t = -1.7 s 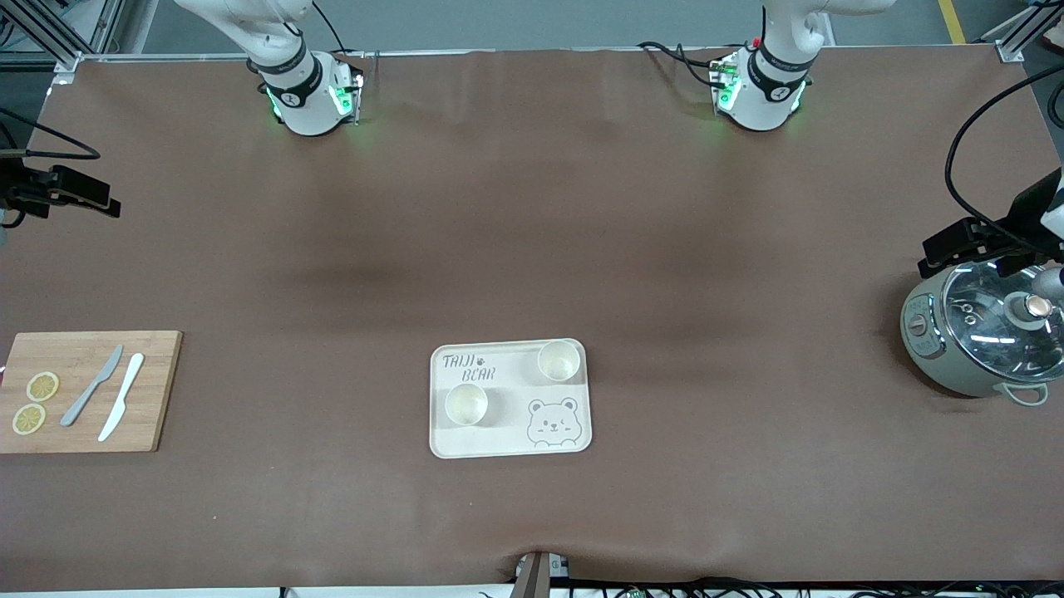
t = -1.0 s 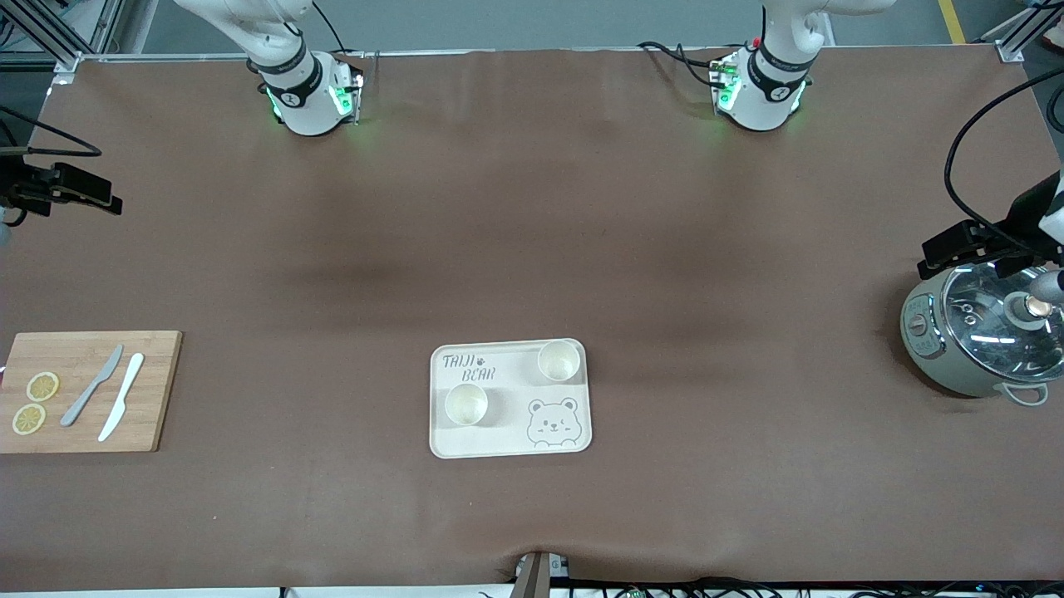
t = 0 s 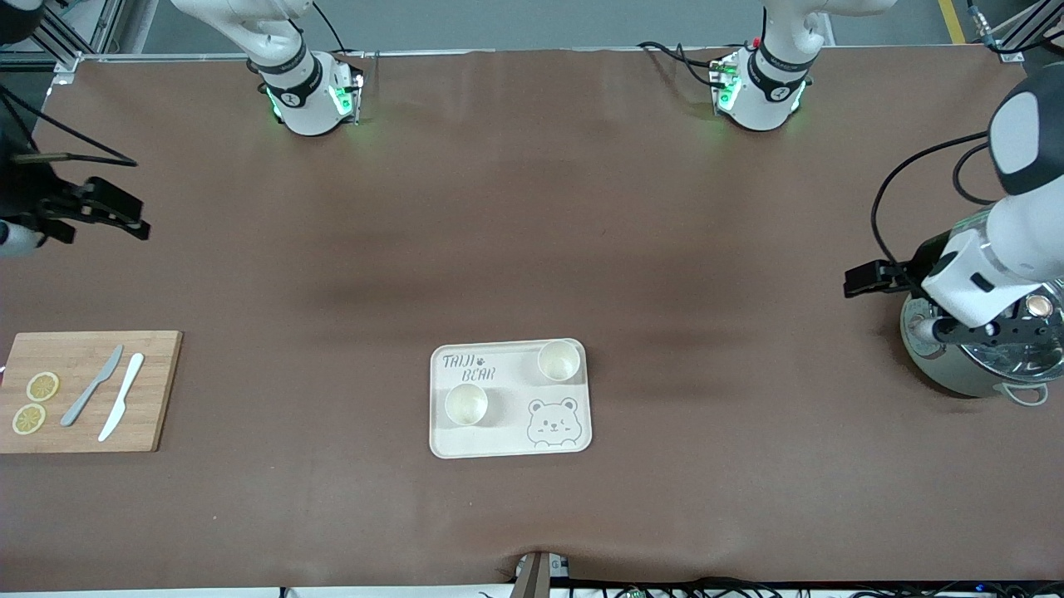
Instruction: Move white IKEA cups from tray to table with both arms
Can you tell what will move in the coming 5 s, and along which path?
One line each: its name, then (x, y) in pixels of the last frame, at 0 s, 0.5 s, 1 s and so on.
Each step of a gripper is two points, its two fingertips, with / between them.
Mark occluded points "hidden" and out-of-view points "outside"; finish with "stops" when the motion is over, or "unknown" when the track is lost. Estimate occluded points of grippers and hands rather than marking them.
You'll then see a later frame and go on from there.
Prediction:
white cup: (559, 360) (559, 360) (559, 360) (559, 360) (559, 360) (559, 360) (559, 360) (559, 360) (559, 360) (562, 365) (582, 377)
robot's left gripper: (846, 293)/(907, 293) (779, 323)/(836, 316) (717, 343)/(770, 329) (663, 354)/(711, 336) (618, 362)/(663, 341) (587, 367)/(629, 345) (568, 371)/(608, 348) (559, 365)/(598, 343) (565, 361)/(585, 348) (573, 359)/(574, 358) (597, 367)/(599, 366)
robot's right gripper: (81, 238)/(149, 234) (229, 273)/(290, 283) (329, 324)/(383, 335) (372, 363)/(422, 372) (397, 383)/(446, 391) (409, 394)/(456, 400) (421, 399)/(467, 404) (423, 401)/(468, 405) (424, 403)/(469, 408) (432, 405)/(464, 408) (448, 407)/(450, 408)

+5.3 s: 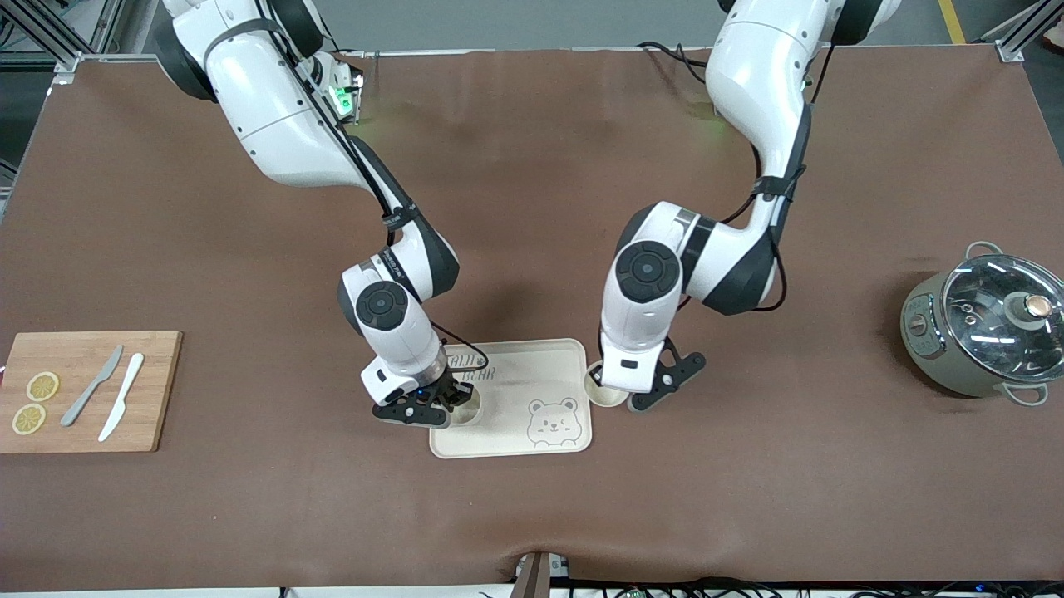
white cup: (460, 402) (448, 404) (344, 401) (271, 402) (222, 406) (232, 411) (242, 416) stops
white cup: (605, 385) (647, 397) (704, 412) (761, 421) (817, 424) (833, 425) (848, 426) (857, 426) stops
robot's left gripper: (621, 376)/(623, 375) (663, 389)/(664, 388) (719, 405)/(720, 404) (777, 414)/(779, 413) (834, 415)/(836, 414) (860, 422)/(861, 421) (876, 421)/(877, 420) (865, 424)/(881, 414) (861, 437)/(901, 412) (883, 422)/(931, 403) (877, 386)/(933, 376)
robot's right gripper: (448, 407)/(450, 408) (435, 406)/(437, 407) (344, 402)/(347, 402) (219, 408)/(221, 407) (208, 416)/(210, 415) (231, 429)/(234, 428) (234, 430)/(238, 429) (212, 437)/(248, 424) (177, 424)/(223, 405) (119, 359)/(175, 343) (36, 233)/(106, 223)

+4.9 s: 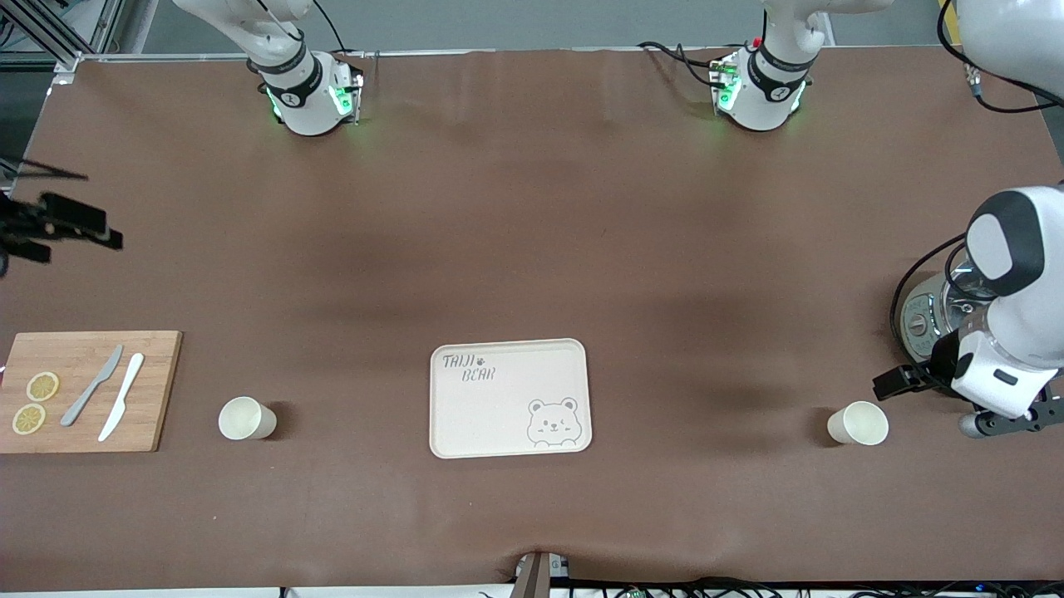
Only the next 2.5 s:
robot's left gripper: (880, 395)/(935, 384) (884, 345)/(945, 339) (911, 316)/(978, 311) (925, 286)/(995, 282) (940, 278)/(1012, 273) (939, 278)/(1011, 273)
robot's right gripper: (55, 257)/(121, 244) (27, 218)/(93, 216) (38, 223)/(104, 221) stops

